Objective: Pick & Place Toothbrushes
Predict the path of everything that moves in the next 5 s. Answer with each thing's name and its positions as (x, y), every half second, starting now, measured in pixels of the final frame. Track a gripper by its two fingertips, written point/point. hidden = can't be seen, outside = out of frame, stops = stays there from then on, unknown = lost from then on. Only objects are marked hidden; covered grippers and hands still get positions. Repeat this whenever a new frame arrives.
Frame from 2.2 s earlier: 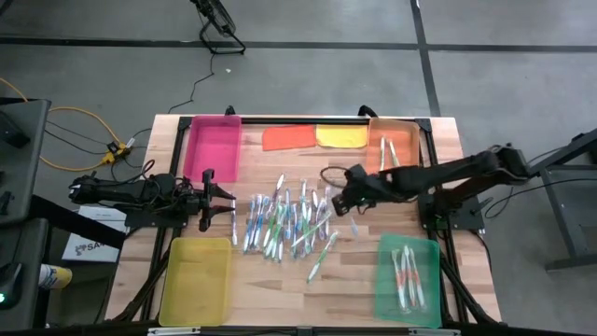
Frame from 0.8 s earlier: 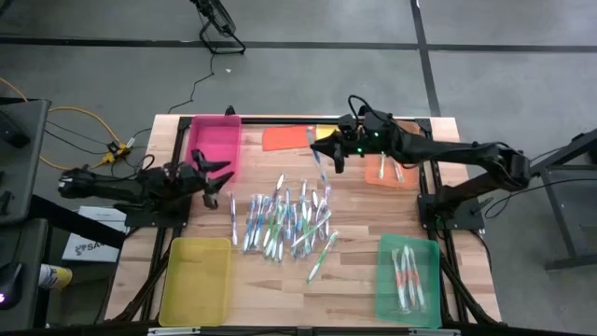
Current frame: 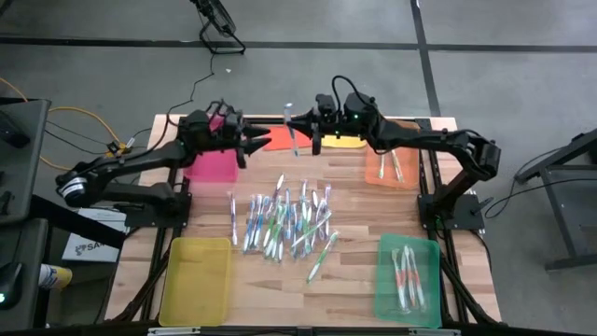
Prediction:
light blue wrapped toothbrush: (291, 131) (285, 130) (275, 132) (275, 133) (271, 132) (231, 136) (218, 144) (219, 154) stops
robot's left gripper: (271, 130)/(272, 138) (277, 130)/(278, 137) (278, 129)/(279, 139) (278, 134)/(278, 135) (274, 133)/(274, 133) (228, 135)/(229, 135) (213, 142)/(216, 143) (216, 141)/(225, 146) (239, 161)/(239, 169) (228, 185)/(231, 190) (225, 193)/(231, 197)
robot's right gripper: (287, 123)/(287, 122) (280, 122)/(280, 121) (270, 124)/(270, 124) (270, 125)/(270, 124) (275, 125)/(277, 119) (306, 120)/(313, 113) (313, 121)/(320, 114) (317, 135)/(325, 129) (331, 144)/(340, 138) (363, 135)/(374, 131) (380, 132)/(393, 126)

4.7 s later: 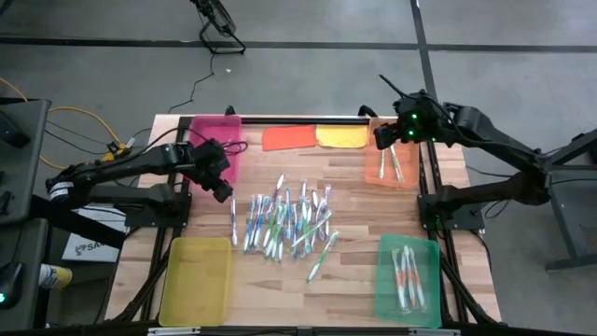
purple wrapped toothbrush: (233, 219) (233, 219) (233, 219) (233, 219) (232, 219) (233, 215) (228, 226) (207, 266) (209, 280) (216, 287) (216, 287)
robot's left gripper: (227, 189)/(232, 193) (226, 199)/(232, 202) (228, 206)/(235, 209) (231, 208)/(238, 211) (233, 210)/(238, 213) (242, 208)/(243, 208) (234, 208)/(234, 208) (214, 259)/(214, 259) (207, 261)/(214, 266) (219, 217)/(226, 222) (244, 199)/(249, 205)
robot's right gripper: (374, 133)/(386, 128) (383, 128)/(397, 122) (386, 128)/(399, 121) (386, 129)/(399, 122) (386, 129)/(399, 122) (386, 129)/(399, 122) (389, 133)/(402, 125) (390, 128)/(404, 120) stops

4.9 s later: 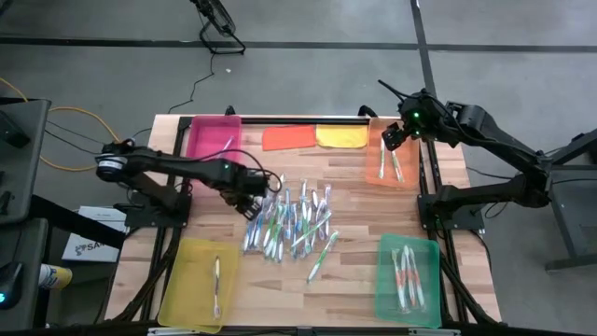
blue wrapped toothbrush: (249, 225) (249, 225) (247, 224) (245, 224) (244, 223) (245, 221) (246, 212) (241, 187) (216, 154) (210, 148) (206, 152)
robot's left gripper: (239, 199)/(245, 205) (247, 202)/(253, 207) (247, 205)/(252, 210) (249, 208)/(250, 209) (250, 208)/(251, 209) (253, 208)/(253, 208) (260, 201)/(260, 201) (261, 177)/(261, 177) (225, 136)/(225, 136) (215, 134)/(216, 135) (212, 134)/(219, 138)

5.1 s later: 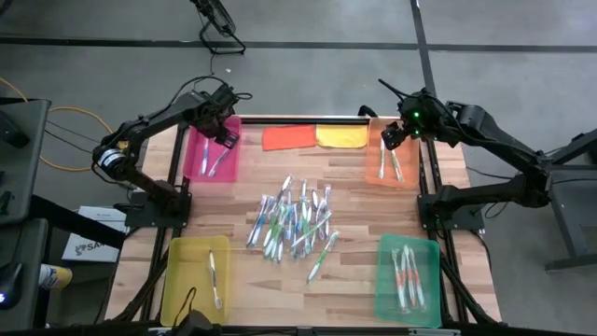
purple wrapped toothbrush: (256, 221) (256, 221) (256, 221) (256, 221) (256, 221) (255, 221) (254, 221) (252, 221) (247, 218) (239, 225) (207, 261)
robot's left gripper: (213, 134)/(220, 138) (236, 137)/(242, 143) (247, 171)/(252, 178) (251, 192)/(256, 199) (252, 200)/(257, 206) (260, 202)/(266, 207) (255, 204)/(262, 209) (251, 207)/(257, 210) (258, 208)/(258, 208) (249, 209)/(249, 209) (220, 247)/(220, 247)
robot's right gripper: (387, 127)/(400, 119) (390, 131)/(404, 122) (392, 145)/(404, 137) (381, 171)/(391, 164) (370, 185)/(374, 172) (376, 197)/(377, 185) (382, 196)/(384, 184) stops

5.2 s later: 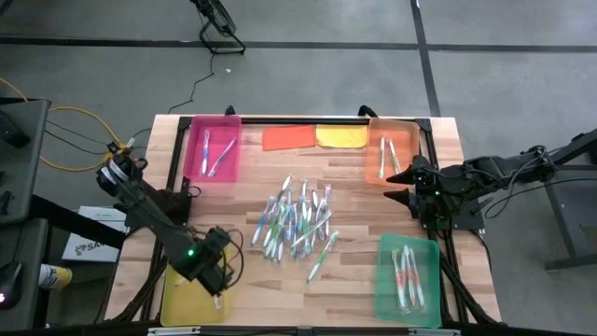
purple wrapped toothbrush: (198, 265) (195, 275) (200, 272) (205, 271) (206, 278) stops
robot's left gripper: (214, 254)/(214, 254) (210, 266)/(210, 266) (216, 276)/(216, 276) (210, 282)/(210, 282) (215, 286)/(206, 289) (221, 271)/(212, 279) (249, 230)/(253, 240) (258, 220)/(265, 227) (253, 224)/(261, 229) (254, 227)/(262, 232) (256, 228)/(257, 228)

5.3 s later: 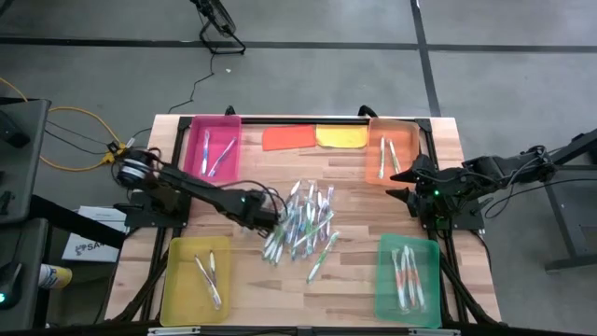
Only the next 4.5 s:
blue wrapped toothbrush: (257, 213) (228, 173) (218, 156) stops
robot's left gripper: (251, 216)/(251, 216) (222, 164)/(222, 164) (213, 148)/(214, 148) (208, 154)/(215, 158) (240, 151)/(247, 157) (260, 161)/(266, 168) (278, 174)/(283, 181) (289, 179)/(294, 187) (288, 182)/(293, 190) (279, 184)/(285, 191)
robot's right gripper: (386, 191)/(390, 179) (386, 181)/(392, 170) (386, 177)/(393, 168) (386, 174)/(394, 166) (386, 174)/(394, 167) (383, 176)/(391, 170) stops

